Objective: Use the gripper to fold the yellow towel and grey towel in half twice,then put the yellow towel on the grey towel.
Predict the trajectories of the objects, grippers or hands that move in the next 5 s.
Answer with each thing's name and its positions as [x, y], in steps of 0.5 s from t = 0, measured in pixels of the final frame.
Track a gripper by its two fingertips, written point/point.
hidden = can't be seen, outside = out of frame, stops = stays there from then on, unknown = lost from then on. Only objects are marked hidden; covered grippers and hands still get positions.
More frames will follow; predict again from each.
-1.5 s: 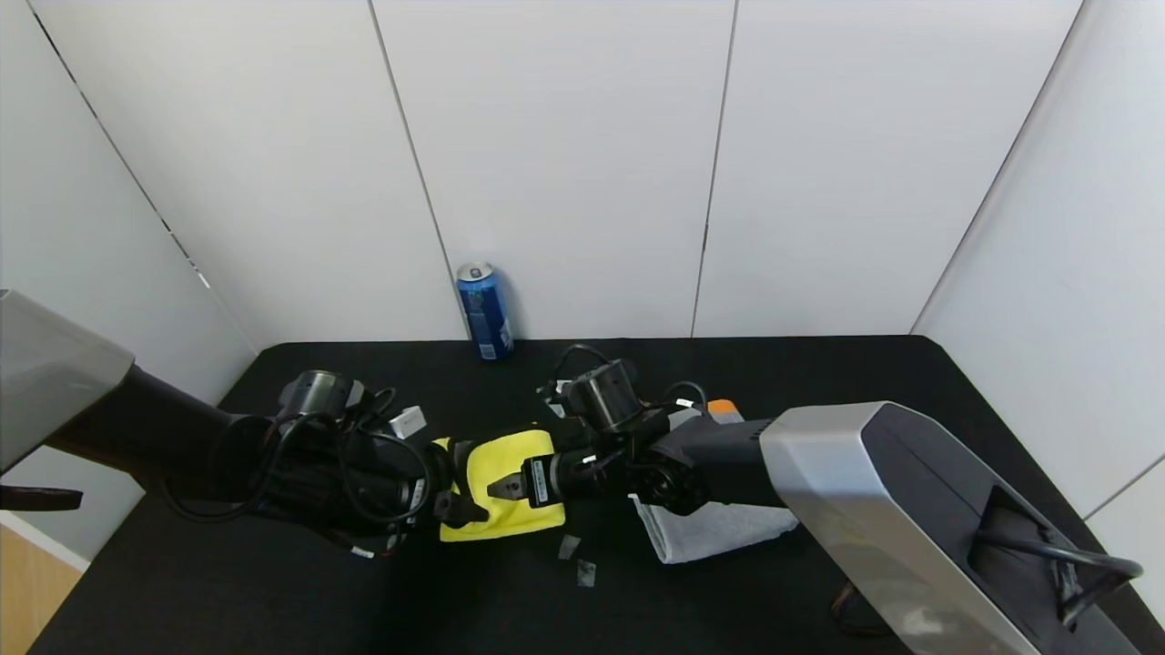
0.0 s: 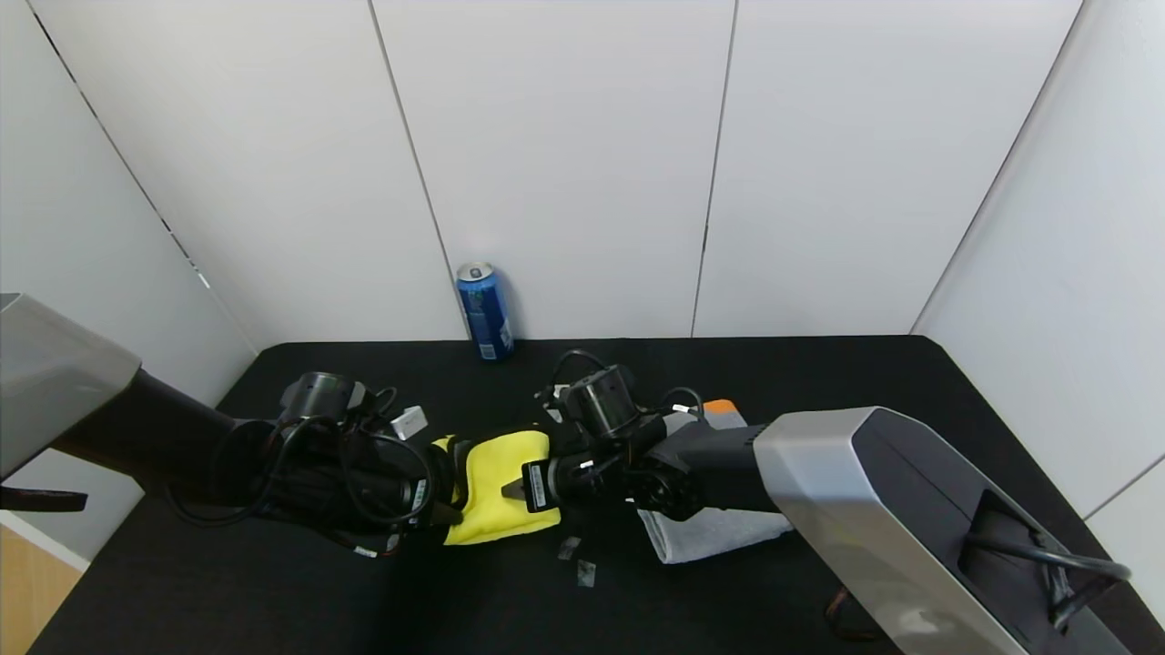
yellow towel with black trim: [495, 488] [493, 479] [492, 471] [507, 448] [550, 440] [606, 433] [660, 434] [690, 437] [701, 456] [706, 474] [707, 478]
robot's left gripper: [452, 521]/[456, 521] [450, 520]/[454, 519] [443, 505]/[447, 505] [446, 477]/[450, 478] [494, 470]/[499, 471] [567, 469]/[573, 471] [636, 481]/[642, 483] [667, 473]/[672, 475] [682, 499]/[687, 502] [681, 522]/[686, 525] [671, 525]/[693, 535]
robot's right gripper: [508, 490]/[543, 483] [523, 489]/[527, 488] [525, 470]/[529, 470] [546, 446]/[550, 445] [596, 426]/[600, 426] [651, 413]/[655, 413] [704, 407]/[708, 407] [731, 406]/[734, 406] [747, 427]/[751, 427] [756, 451]/[760, 452] [750, 458]/[769, 458]

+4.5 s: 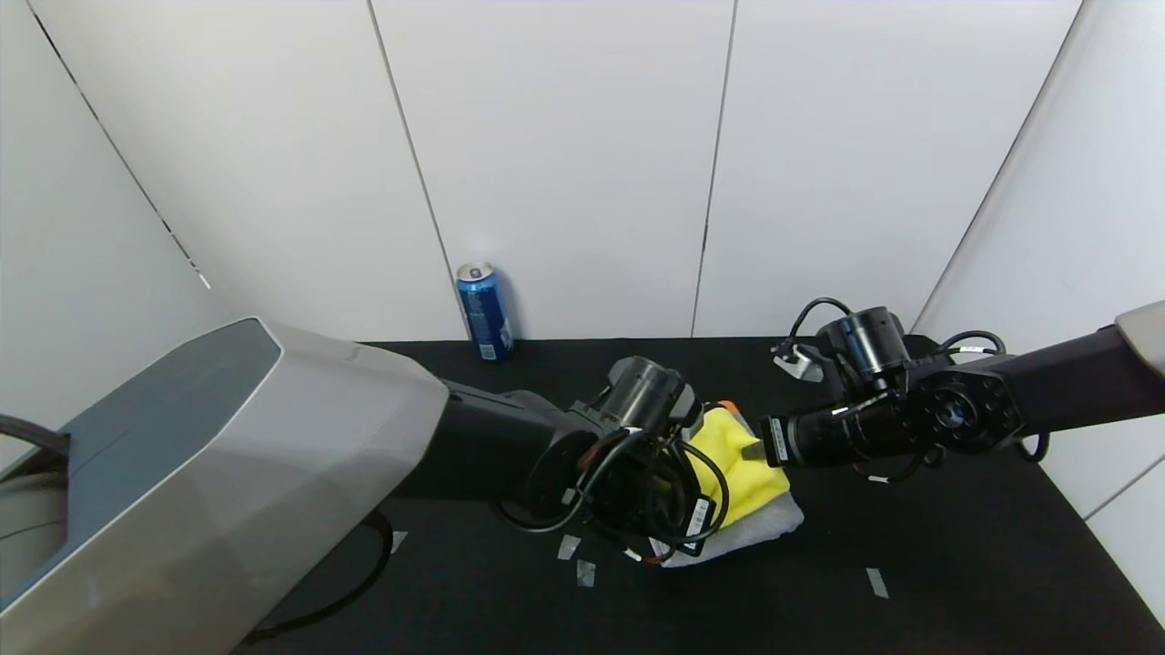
robot's left gripper: [682, 522]/[687, 524] [673, 526]/[691, 534] [657, 513]/[711, 539] [633, 495]/[702, 524] [603, 471]/[678, 497] [567, 444]/[652, 470] [483, 456]/[580, 494] [301, 491]/[405, 549] [27, 604]/outside outside outside
robot's right gripper: [756, 450]/[759, 451] [751, 458]/[768, 458] [738, 456]/[780, 458] [736, 446]/[788, 448] [742, 447]/[798, 449] [763, 444]/[823, 446] [825, 451]/[895, 448] [939, 433]/[1024, 432] [1129, 470]/outside outside outside

